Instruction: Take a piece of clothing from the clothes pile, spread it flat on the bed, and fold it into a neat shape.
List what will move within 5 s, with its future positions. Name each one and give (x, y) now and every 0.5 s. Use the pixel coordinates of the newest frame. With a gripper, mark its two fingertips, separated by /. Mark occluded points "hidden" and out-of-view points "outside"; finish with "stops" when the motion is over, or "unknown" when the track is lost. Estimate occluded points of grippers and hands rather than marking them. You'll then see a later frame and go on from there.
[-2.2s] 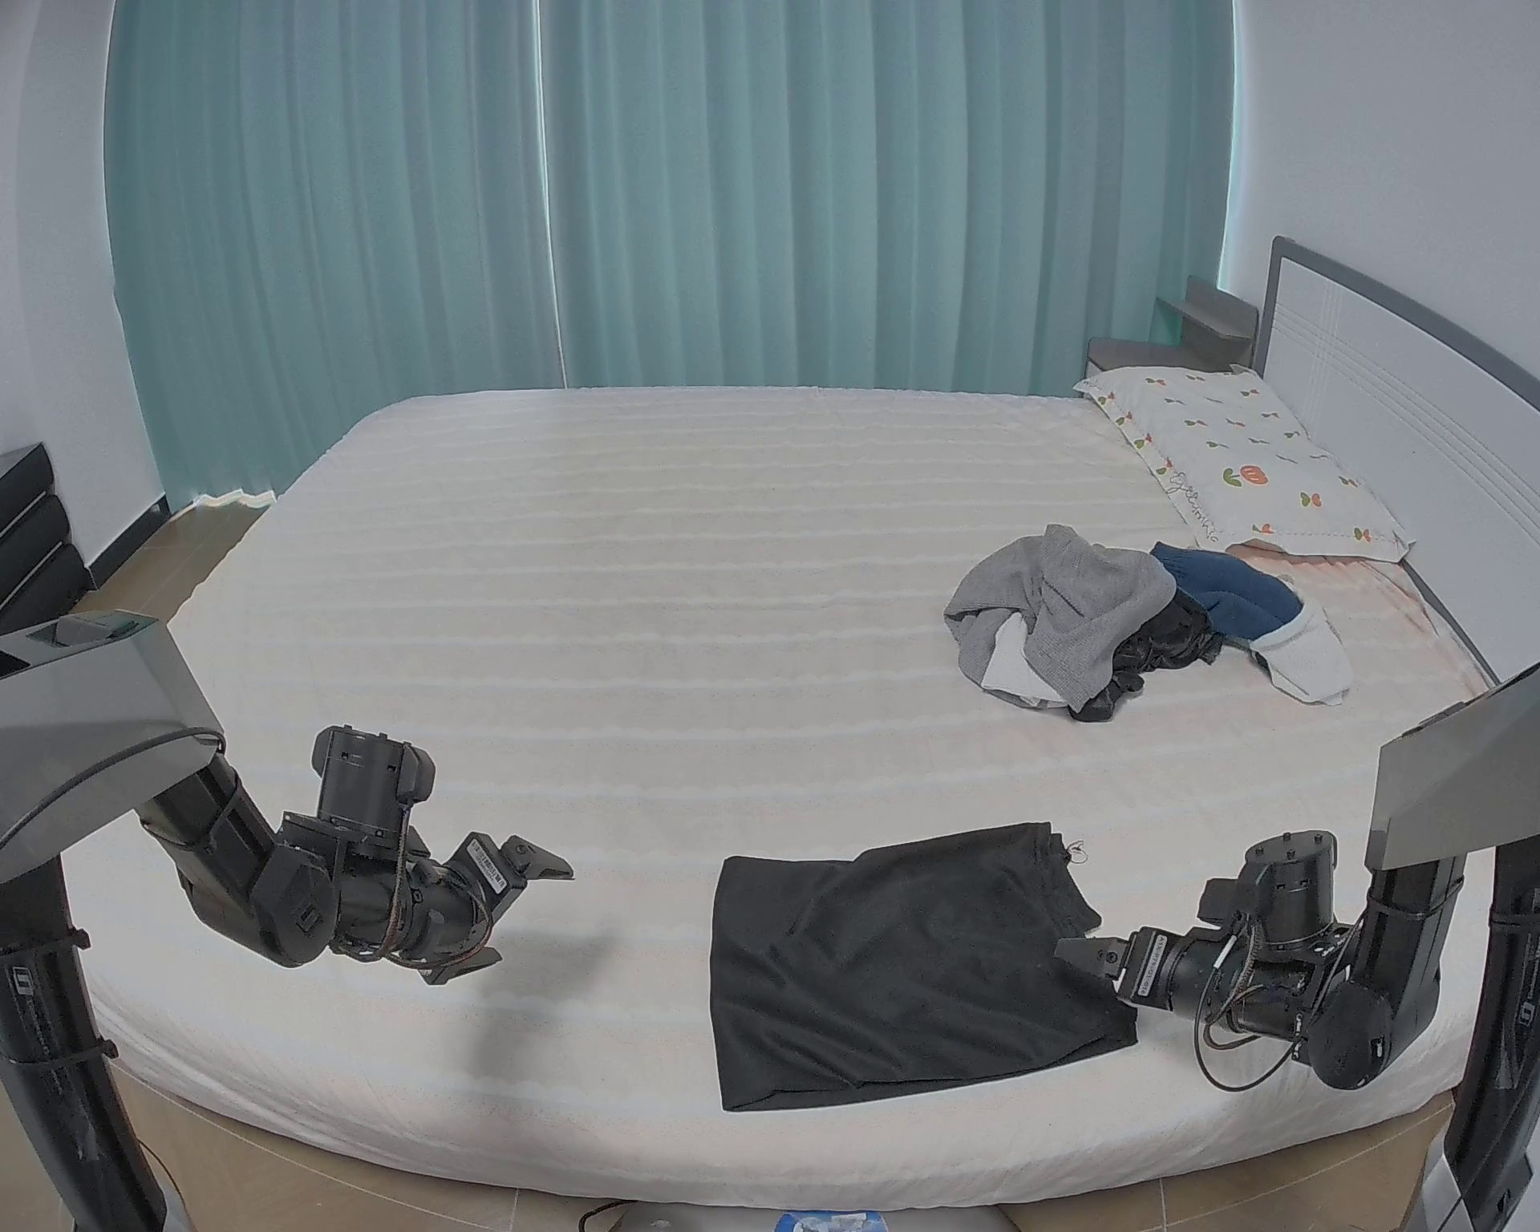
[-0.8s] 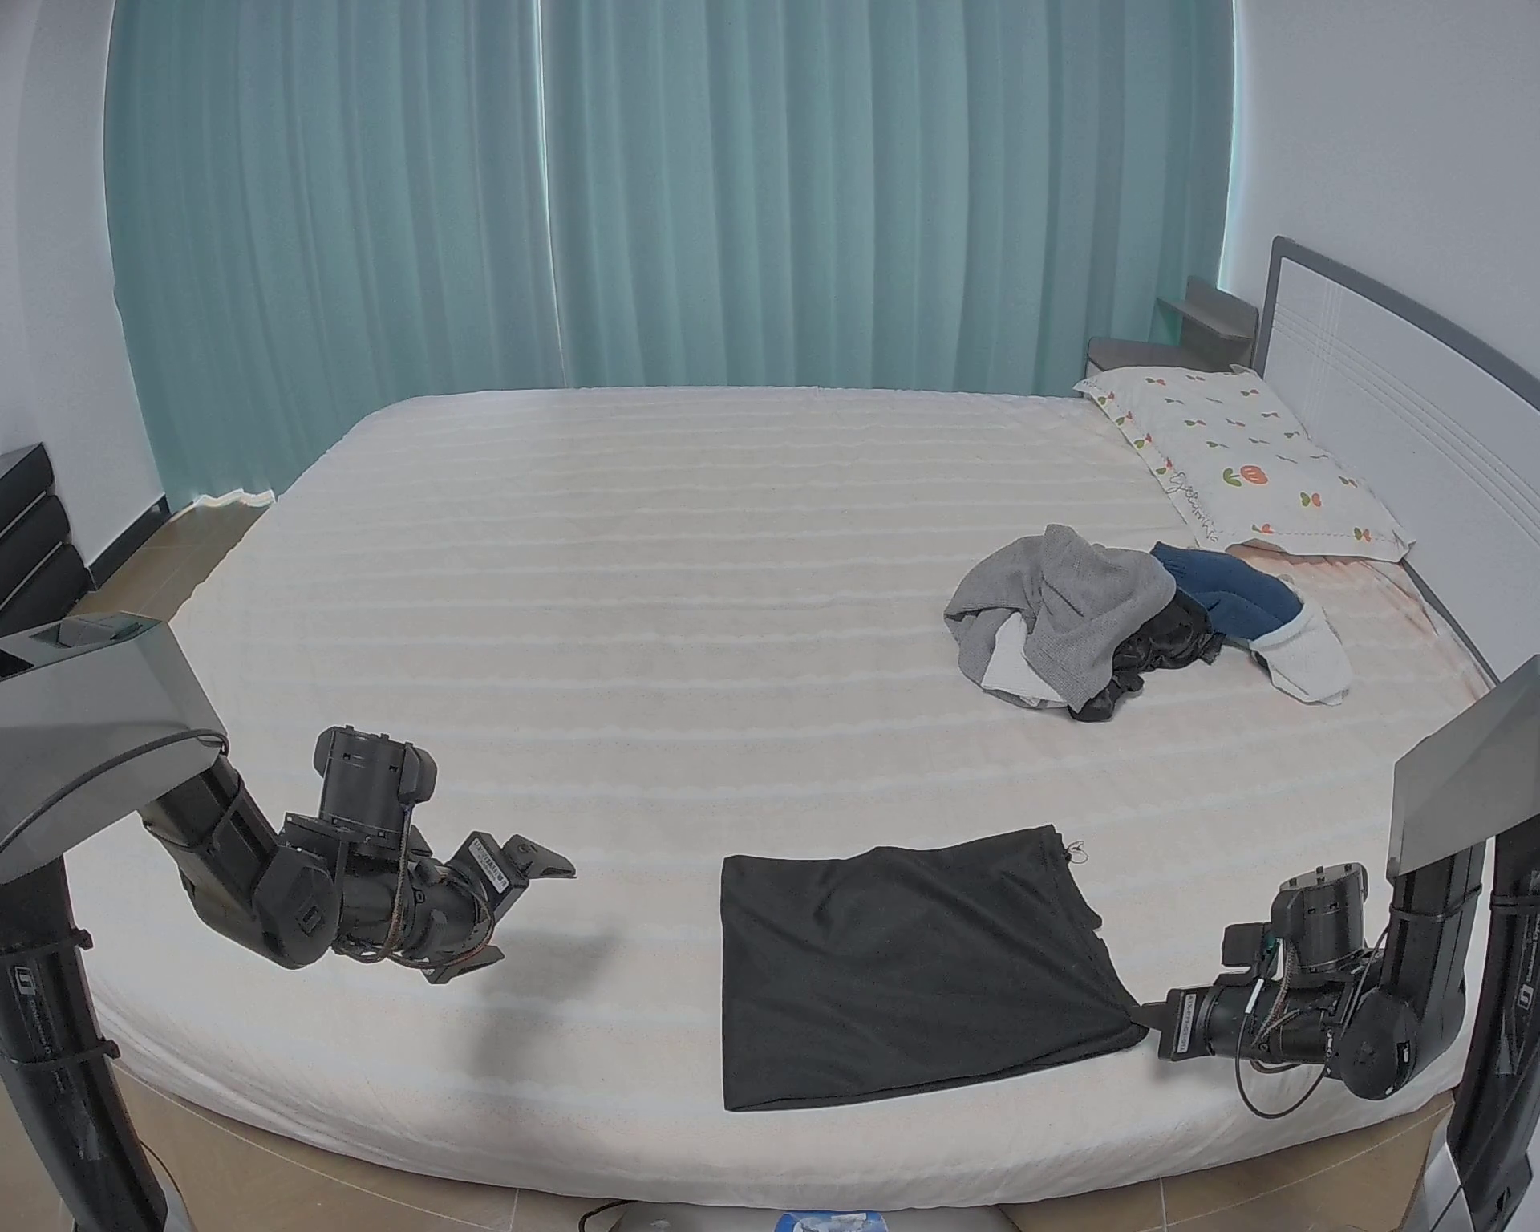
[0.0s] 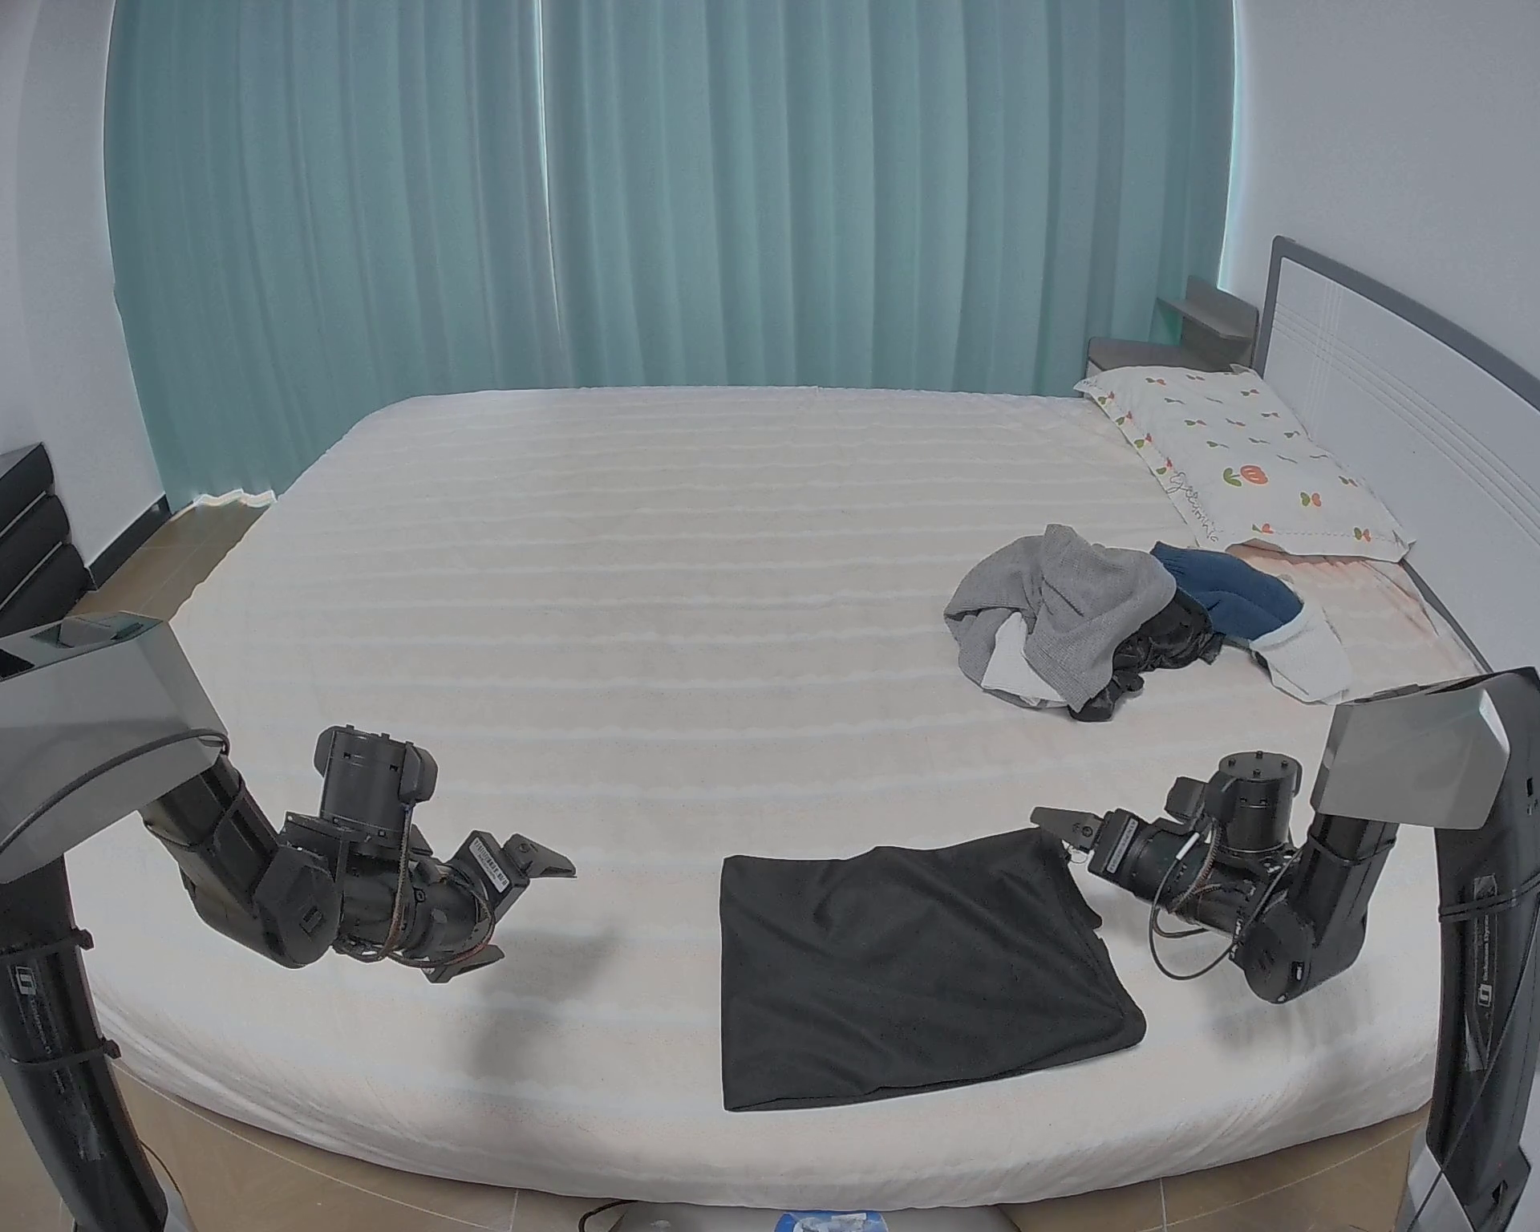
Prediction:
black folded trousers: (914, 972) (914, 972) (915, 972) (918, 969) (922, 967) (924, 967) (924, 967) (921, 944) stops
robot's right gripper: (1035, 801)/(1095, 835) (998, 792)/(1058, 825) (1032, 808)/(1035, 810) (1070, 798)/(1073, 800) (1084, 799)/(1087, 801) (1086, 805)/(1090, 807) (1063, 823)/(1117, 864) (1077, 907)/(1135, 934) (1086, 954)/(1123, 961) (1129, 967)/(1132, 967) (1143, 984)/(1147, 984)

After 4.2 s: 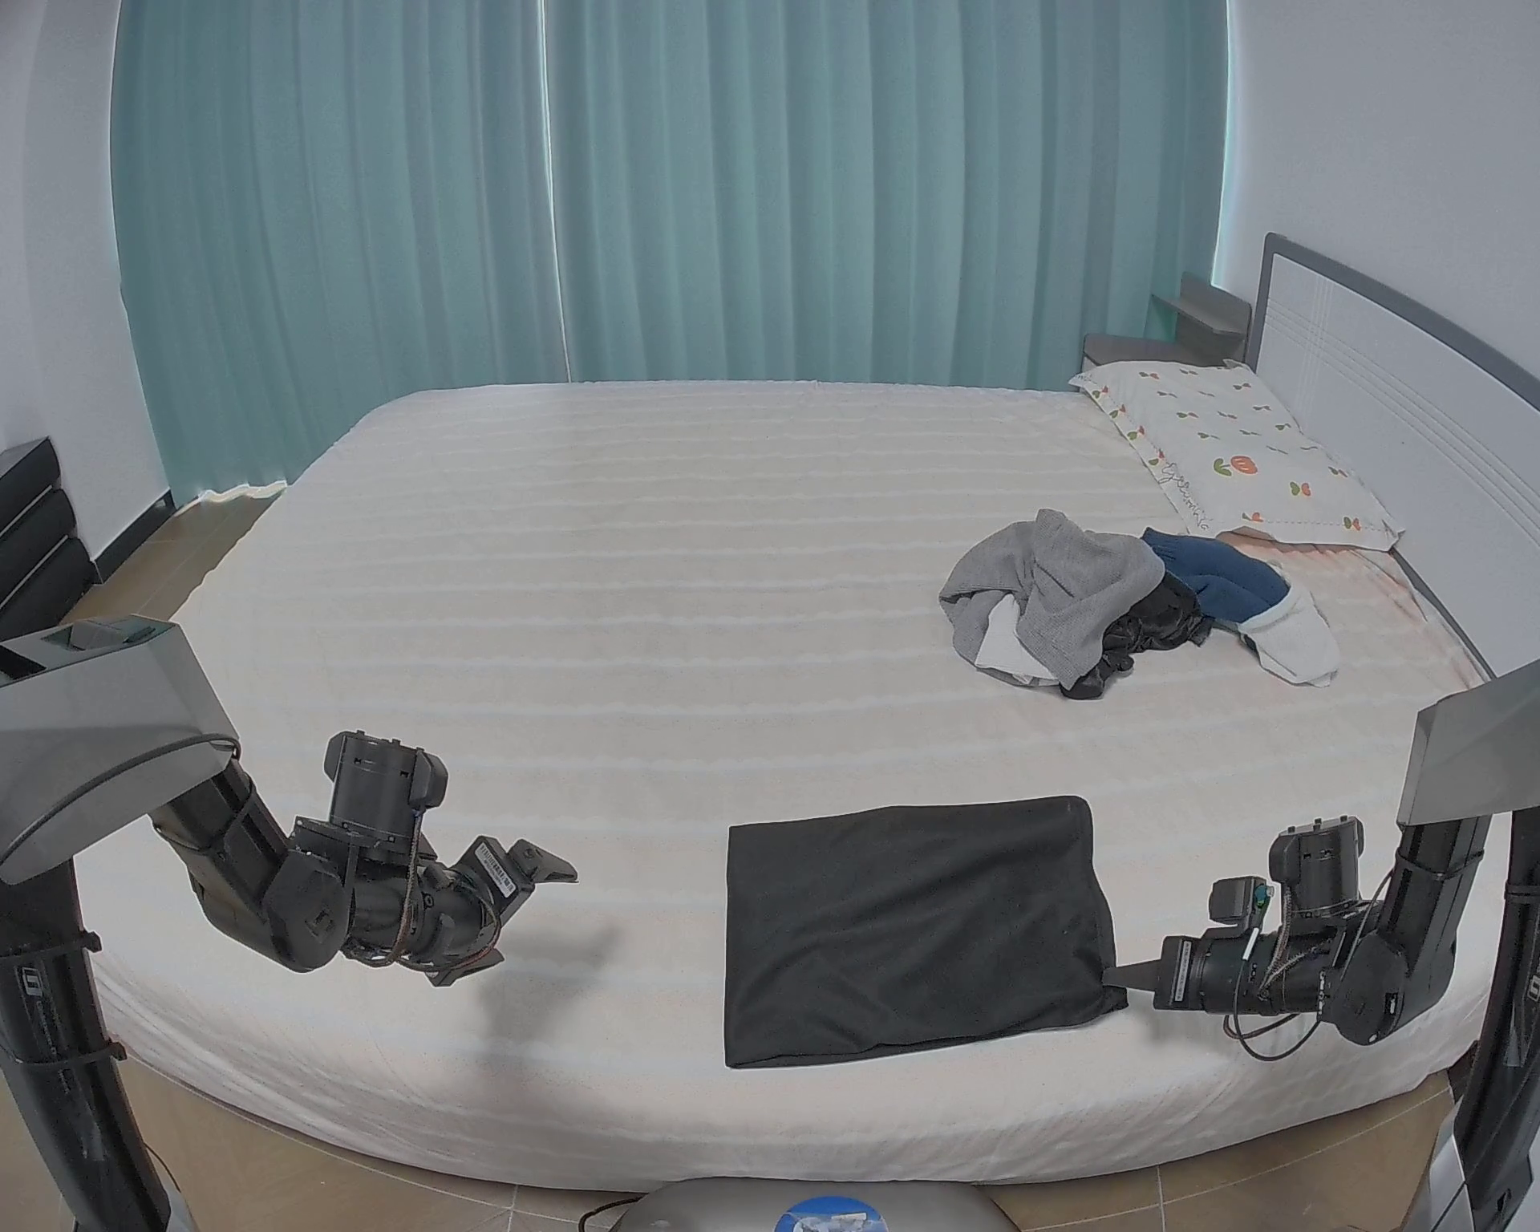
black folded trousers: (919, 934) (923, 935) (927, 936) (918, 936) (901, 936) (849, 936) (805, 942) stops
robot's left gripper: (500, 955)/(572, 878) (500, 955)/(571, 878) (500, 955)/(572, 878) (500, 955)/(572, 878) (508, 950)/(579, 871) (527, 948)/(602, 872) (532, 923)/(606, 852) (561, 928)/(650, 889) (578, 938)/(669, 903) (619, 925)/(624, 923) (617, 929)/(622, 926)
robot's right gripper: (1109, 965)/(1113, 966) (1133, 973)/(1137, 972) (1149, 984)/(1153, 984) (1116, 978)/(1176, 967) (1125, 842)/(1171, 894) (1115, 807)/(1151, 865) stops

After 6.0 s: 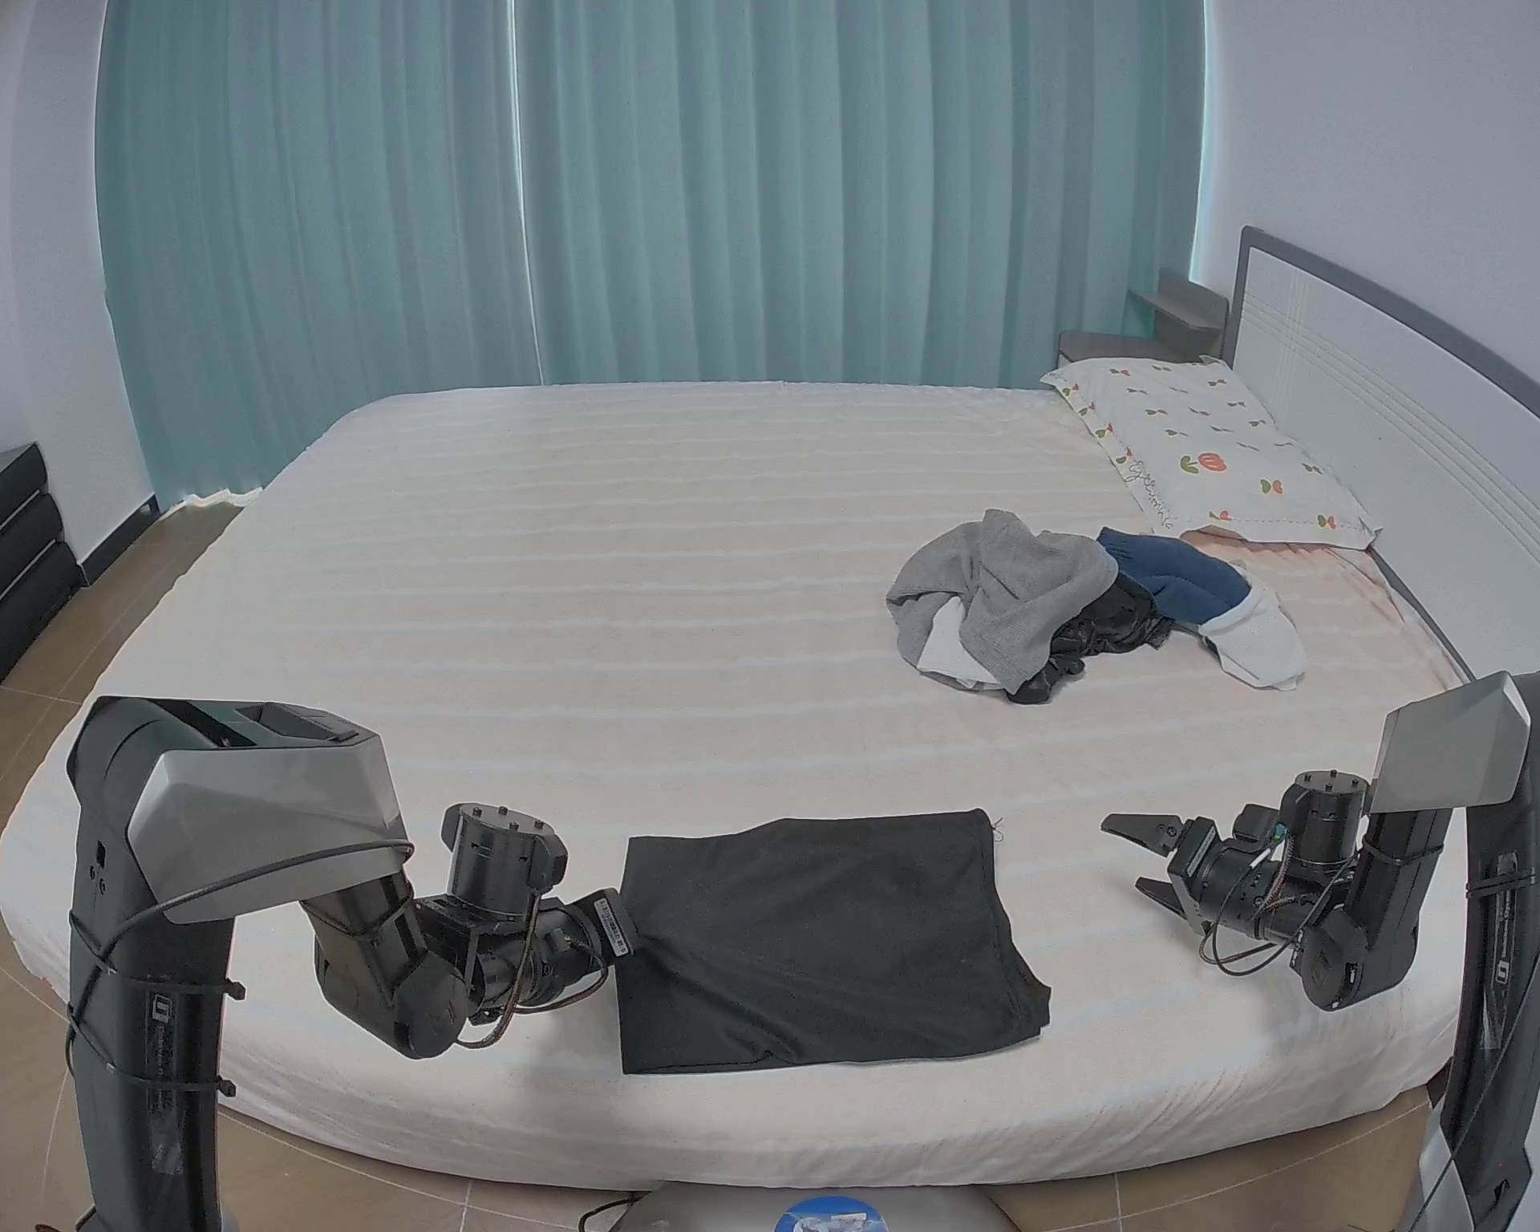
black folded trousers: (823, 946) (822, 949) (821, 953) (821, 956) (826, 961) (818, 974) stops
robot's left gripper: (617, 927)/(623, 925) (618, 927)/(623, 925) (617, 927)/(623, 925) (617, 927)/(622, 925) (617, 927)/(622, 925) (599, 937)/(638, 920) (554, 942)/(631, 882) (495, 900)/(560, 831) (438, 855)/(518, 796) (297, 763)/(399, 716) (121, 807)/(228, 794)
robot's right gripper: (1110, 813)/(1142, 872) (1110, 814)/(1141, 873) (1096, 822)/(1129, 881) (1089, 825)/(1123, 883) (1089, 825)/(1123, 884) (1089, 825)/(1123, 883) (1089, 825)/(1123, 883) (1092, 817)/(1129, 875) (1155, 745)/(1197, 804) (1289, 763)/(1342, 786) (1429, 909)/(1475, 867)

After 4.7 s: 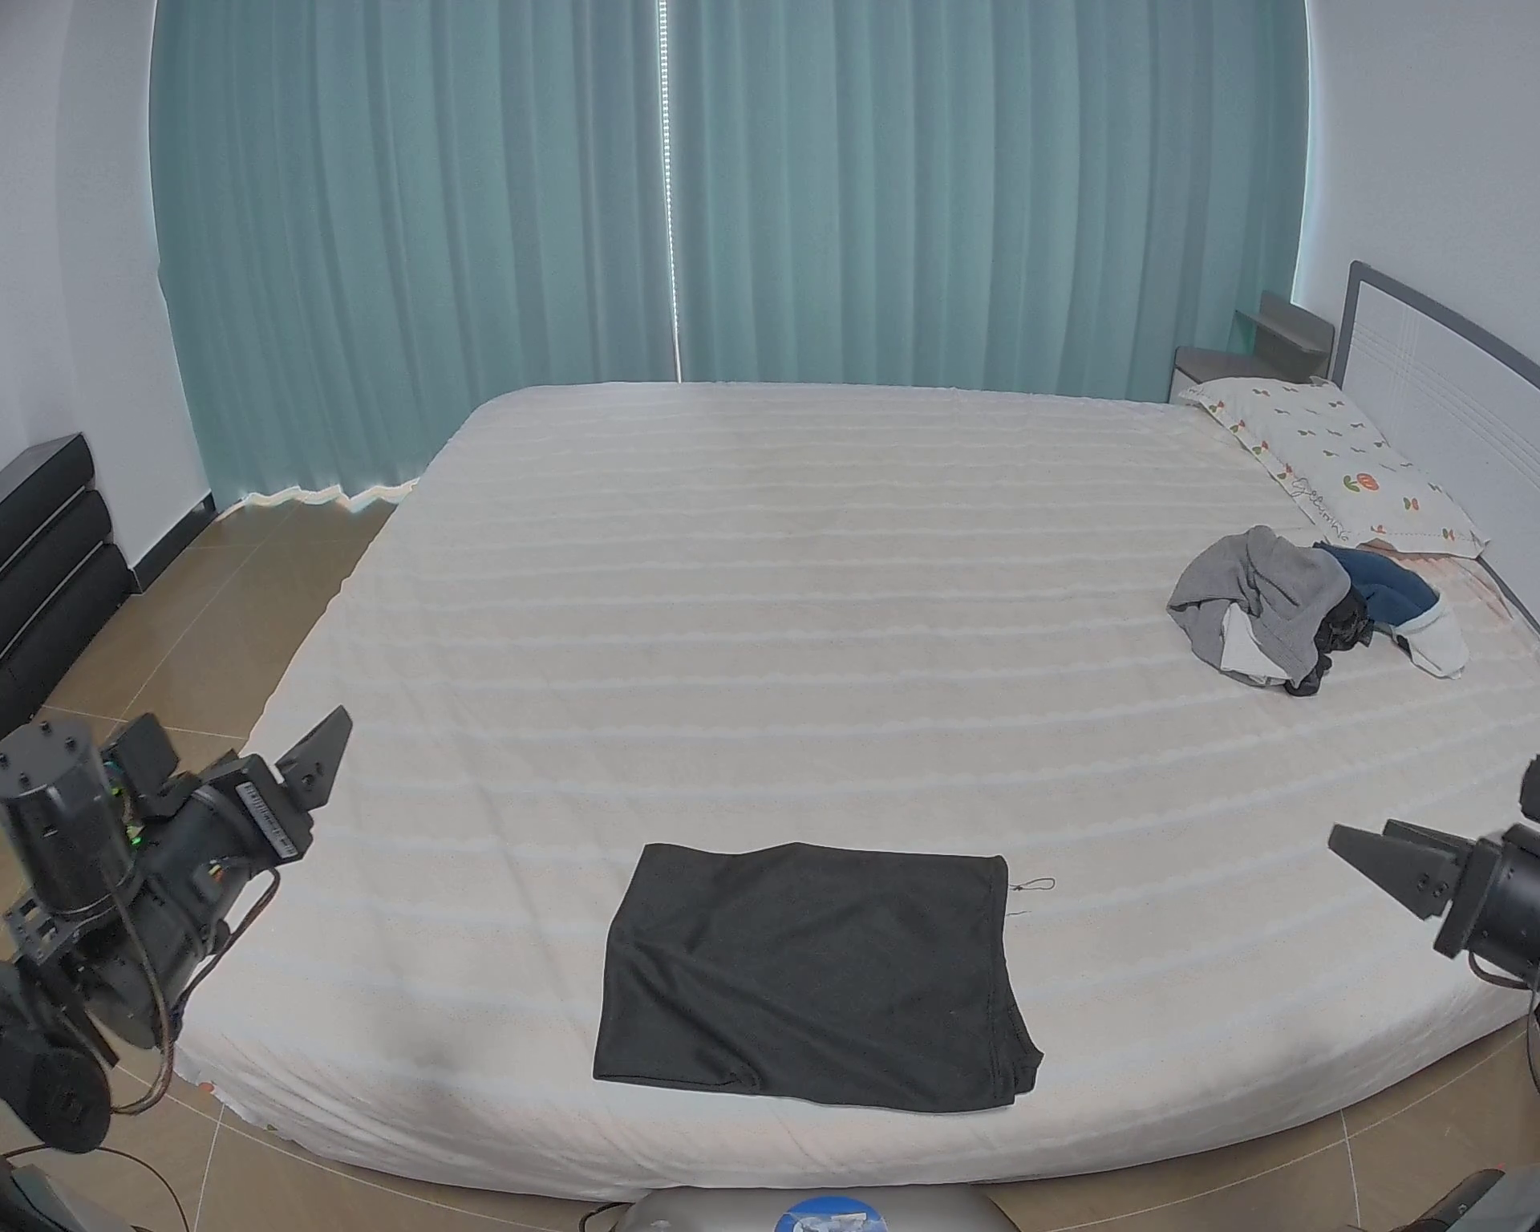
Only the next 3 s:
robot's left gripper: (225, 765)/(331, 726) (60, 855)/(164, 864) outside/(15, 947) outside/(74, 999) (56, 1005)/(170, 1074) (48, 1011)/(152, 1059) (77, 1027)/(187, 1089)
robot's right gripper: (1351, 827)/(1400, 822) (1452, 976)/(1507, 899) (1478, 1022)/outside (1463, 1018)/outside (1439, 1043)/(1523, 990) stops

